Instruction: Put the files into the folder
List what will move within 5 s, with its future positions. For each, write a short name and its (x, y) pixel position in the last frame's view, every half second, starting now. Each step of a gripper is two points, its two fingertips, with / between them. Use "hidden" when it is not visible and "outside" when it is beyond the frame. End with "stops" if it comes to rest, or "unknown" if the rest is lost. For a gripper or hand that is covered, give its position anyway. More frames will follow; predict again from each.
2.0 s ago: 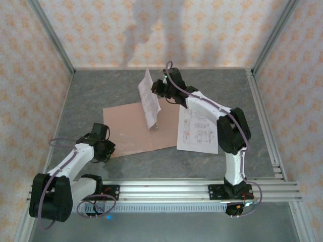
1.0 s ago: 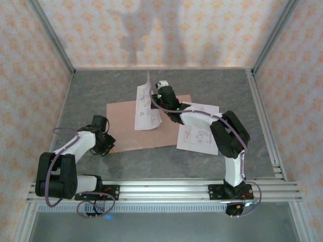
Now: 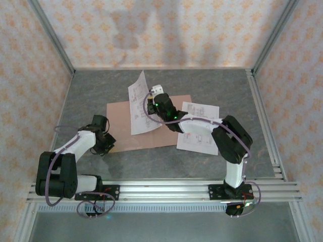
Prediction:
white sheet with black drawings: (144, 106) (157, 107) (156, 110) (153, 112) (149, 114) (143, 115) (137, 116) (134, 118) (132, 119) stops
robot's left gripper: (110, 148)/(111, 148) (111, 148)/(111, 148) (111, 148)/(111, 148) (111, 148)/(111, 148) (111, 148)/(111, 148) (111, 147)/(111, 146) (111, 146)/(111, 146) (111, 146)/(112, 146) (110, 143)/(110, 143) (104, 141)/(105, 141) (107, 141)/(107, 141)
robot's right gripper: (150, 98)/(150, 98) (164, 102)/(164, 102) (161, 104)/(161, 104) (159, 105)/(159, 105) (157, 108)/(157, 108) (154, 112)/(155, 112) (148, 107)/(148, 107) (145, 111)/(146, 111) (146, 113)/(147, 113) stops

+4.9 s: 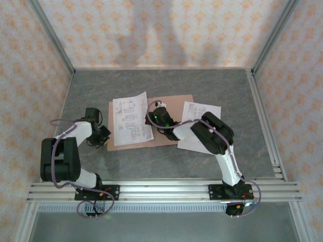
white sheet with black drawings: (132, 120) (130, 122) (128, 122) (129, 123) (129, 124) (130, 126) (129, 126) (129, 127) stops
robot's right gripper: (147, 114)/(147, 114) (146, 118)/(146, 118) (145, 118)/(145, 118) (145, 119)/(145, 119) (145, 120)/(145, 120) (146, 121)/(146, 121) (144, 122)/(144, 122) (146, 123)/(146, 123) (147, 124)/(147, 124) (146, 122)/(151, 123) (151, 122)/(154, 123)

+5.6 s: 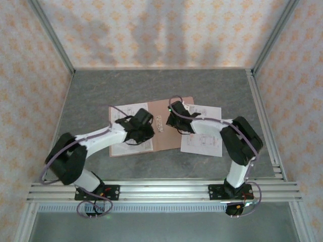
white sheet with black drawings: (131, 129) (130, 128) (129, 128) (128, 128) (127, 127) (127, 124) (127, 123) (127, 123) (127, 122) stops
white drawing sheet with red stamp: (202, 130) (202, 131) (201, 132) (200, 131) (199, 131) (198, 134) stops
robot's left gripper: (150, 135)/(150, 135) (158, 139)/(158, 139) (157, 140)/(157, 140) (155, 139)/(155, 139) (155, 139)/(155, 139) (152, 138)/(152, 138) (151, 138)/(151, 138) (151, 138)/(151, 138) stops
robot's right gripper: (172, 121)/(173, 121) (162, 122)/(166, 123) (157, 126)/(161, 127) (154, 128)/(157, 129) (155, 130)/(157, 130) stops

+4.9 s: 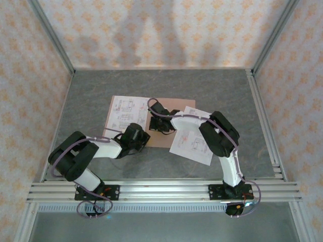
brown folder with metal clip: (150, 122) (154, 123) (157, 125) (157, 126) (157, 128) (157, 129) stops
white sheet with black drawings: (127, 120) (132, 117) (135, 114) (135, 118) (135, 123) (135, 124) (136, 126) (136, 127) stops
white drawing sheet with red stamp: (197, 135) (197, 139) (198, 142) (200, 143) (201, 143) (202, 141) stops
robot's left gripper: (148, 138)/(148, 138) (148, 138)/(148, 138) (149, 138)/(149, 138) (151, 139)/(151, 139) (151, 146)/(151, 146) (155, 148)/(155, 148) (155, 148)/(155, 148) (154, 149)/(154, 149) (152, 137)/(153, 135) (151, 121)/(151, 121) (142, 128)/(142, 128)
robot's right gripper: (157, 129)/(157, 129) (159, 128)/(159, 128) (161, 126)/(161, 126) (166, 110)/(170, 113) (172, 105)/(175, 107) (162, 130)/(168, 136) (153, 120)/(158, 129) (159, 107)/(163, 115) (165, 109)/(169, 114) (168, 124)/(168, 124) (169, 126)/(169, 126)

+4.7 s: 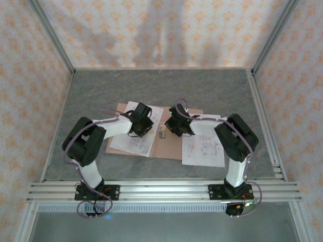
white sheet with black drawings: (137, 129) (135, 129) (132, 130) (132, 130) (132, 129) (132, 129) (132, 129) (132, 129) (132, 129) (131, 130) (130, 131)
white drawing sheet with red stamp: (203, 140) (203, 139) (203, 137) (203, 137) (203, 137) (203, 137) (203, 137) (203, 137) (203, 137) (194, 133) (185, 129)
robot's left gripper: (149, 128)/(149, 128) (139, 129)/(139, 129) (145, 121)/(145, 120) (153, 134)/(153, 134) (155, 148)/(155, 148) (155, 148)/(155, 148) (155, 148)/(155, 148) (158, 145)/(158, 145) (163, 144)/(163, 144) (162, 147)/(162, 147) (162, 147)/(162, 147)
robot's right gripper: (169, 126)/(169, 127) (169, 126)/(169, 126) (169, 126)/(169, 126) (164, 116)/(170, 123) (157, 121)/(161, 130) (154, 117)/(157, 126) (160, 101)/(162, 110) (178, 95)/(182, 102) (194, 134)/(199, 139) (183, 132)/(188, 135) (171, 128)/(175, 131)

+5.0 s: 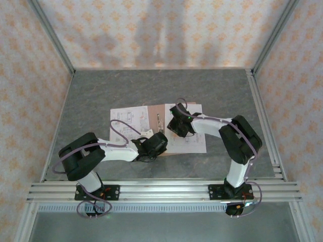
robot's left gripper: (162, 147)/(162, 147) (154, 137)/(154, 137) (152, 127)/(152, 127) (152, 129)/(152, 129) (153, 128)/(153, 128) (153, 128)/(153, 128) (153, 128)/(153, 128) (153, 128)/(153, 128) (153, 123)/(153, 123) (153, 131)/(153, 131) (153, 133)/(153, 133)
robot's right gripper: (171, 128)/(175, 131) (170, 126)/(175, 130) (179, 123)/(184, 126) (176, 123)/(181, 126) (175, 123)/(180, 126) (175, 125)/(180, 127) (175, 127)/(181, 129) (170, 119)/(176, 122) (167, 116)/(171, 118) (162, 110)/(164, 113) (160, 112)/(161, 113)

